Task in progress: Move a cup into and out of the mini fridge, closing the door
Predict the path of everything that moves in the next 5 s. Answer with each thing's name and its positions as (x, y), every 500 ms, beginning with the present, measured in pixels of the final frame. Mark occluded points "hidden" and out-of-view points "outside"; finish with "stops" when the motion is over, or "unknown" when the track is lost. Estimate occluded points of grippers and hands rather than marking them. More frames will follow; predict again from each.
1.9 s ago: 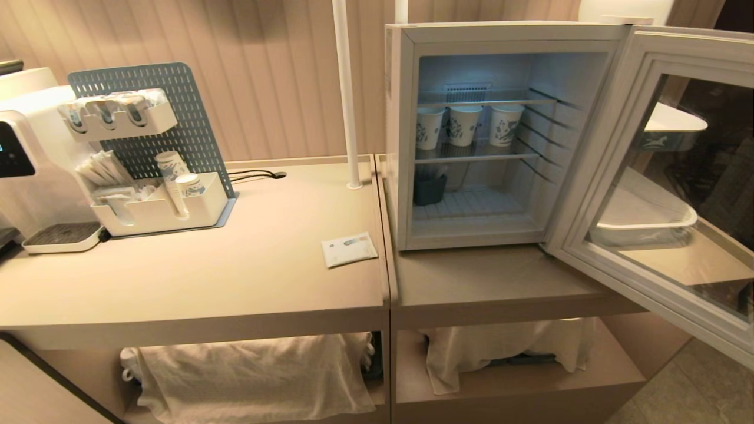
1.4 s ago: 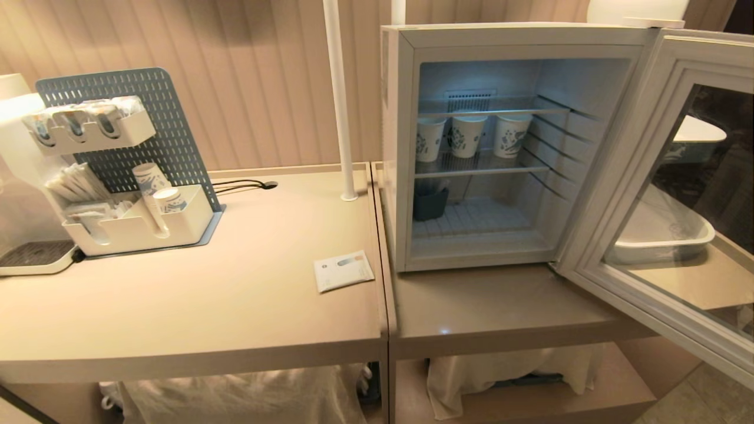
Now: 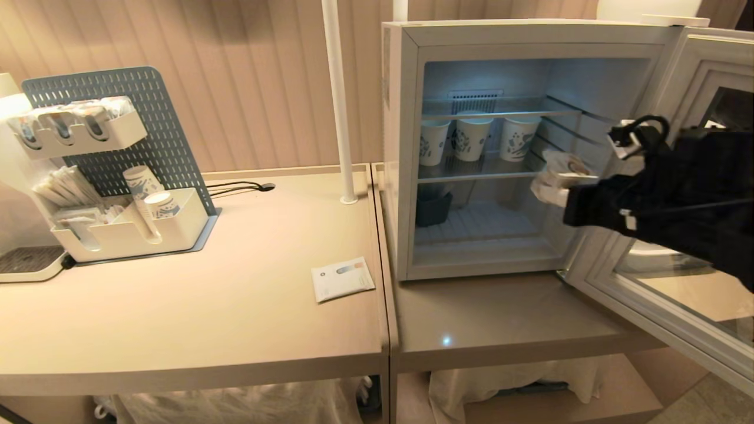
small drink carton: (563, 178) (531, 166) (509, 158) (504, 157) (504, 157) (504, 157) (504, 157) (504, 157) (504, 157) (502, 155) (491, 144)
mini fridge door with glass window: (715, 201) (715, 201) (715, 201) (715, 201) (715, 201) (715, 201) (715, 201) (715, 201) (715, 201) (710, 199) (687, 185)
robot's right gripper: (562, 195) (516, 174) (507, 178) (507, 176) (517, 178) (548, 171) (659, 170) outside stops

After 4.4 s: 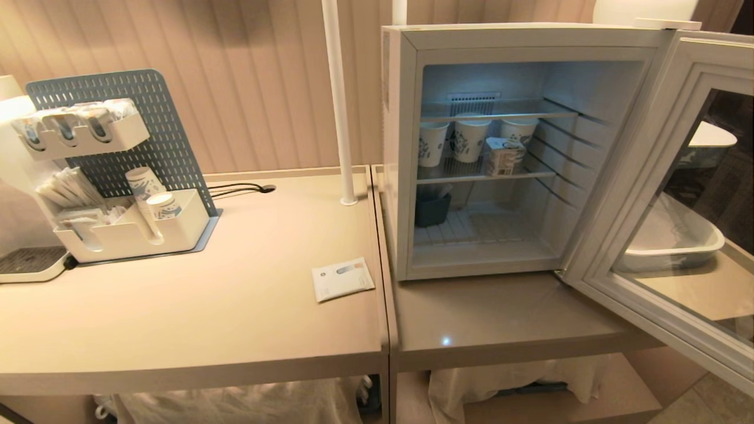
small drink carton: (504, 157) (493, 146) (483, 138) (463, 137) (419, 138) (379, 139) (338, 140) stops
mini fridge door with glass window: (715, 201) (691, 188) (671, 177) (651, 175) (614, 178) (571, 183) (519, 186) (513, 186) (517, 186) (516, 186) (458, 190)
robot's right gripper: outside outside outside outside outside outside outside outside (710, 199) (581, 201) (493, 179)

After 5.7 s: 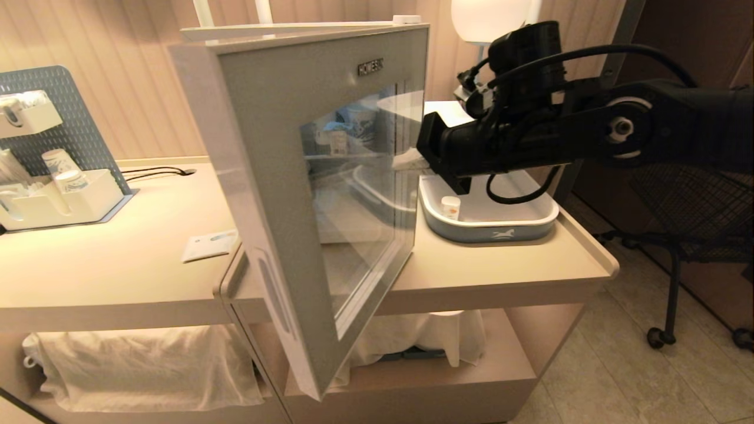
small drink carton: (337, 139) (337, 139) (337, 139) (337, 139) (337, 139) (337, 139) (337, 139) (336, 140) (335, 141) (362, 141) (389, 141)
mini fridge door with glass window: (345, 199) (307, 173) (303, 161) (308, 152) (309, 151) (309, 151) (309, 151) (308, 152) (306, 153) (342, 153) (378, 152)
robot's right gripper: (403, 166) (356, 180) (354, 180) (353, 198) (457, 125) outside stops

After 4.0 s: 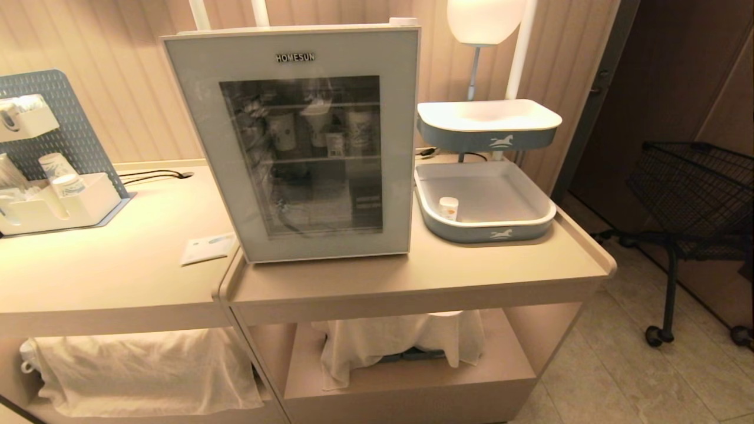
small drink carton: (335, 141) (362, 141) (389, 141) (407, 144) (408, 147) stops
mini fridge door with glass window: (306, 153) (342, 153) (378, 152) (402, 155) (404, 160) (407, 164) stops
robot's left gripper: outside outside outside outside outside outside outside (174, 189) (213, 225) (252, 219) (270, 214)

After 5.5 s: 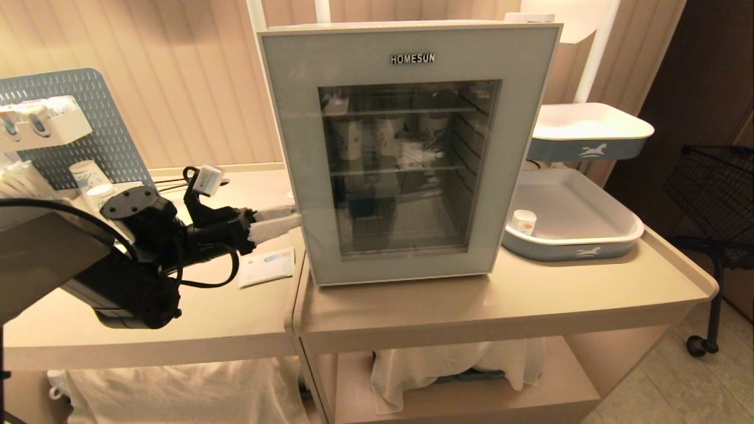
mini fridge door with glass window: (408, 166) (408, 169) (409, 172) (413, 178) (419, 184) (419, 185) (423, 186) (437, 202) (481, 221) (568, 229) (611, 232)
robot's left gripper: (286, 218) (298, 216) (294, 229) (275, 247) (218, 258) (237, 250) (294, 263) (315, 285) (377, 338) (470, 399) (325, 272)

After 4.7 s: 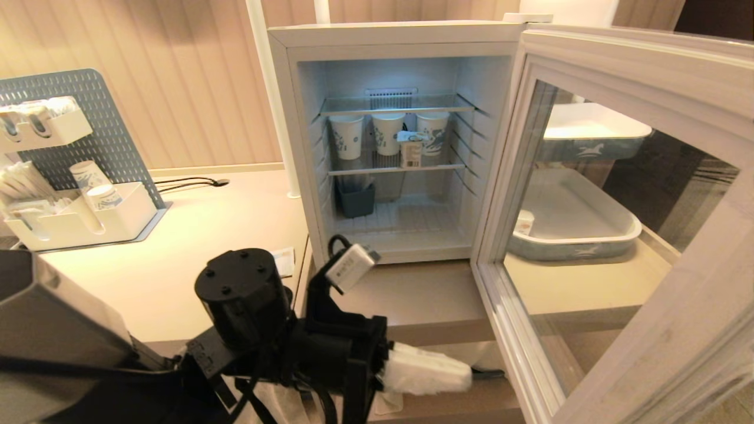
small drink carton: (410, 151) (410, 151) (410, 151) (410, 151) (410, 151) (408, 145) (409, 138) (419, 132) (459, 131) (488, 133) (517, 135)
mini fridge door with glass window: (608, 232) (613, 232) (616, 232) (616, 232) (616, 232) (605, 214) (592, 196) (590, 183) (640, 182) (672, 185) (703, 189)
robot's left gripper: (438, 370) (132, 154) outside outside outside outside stops

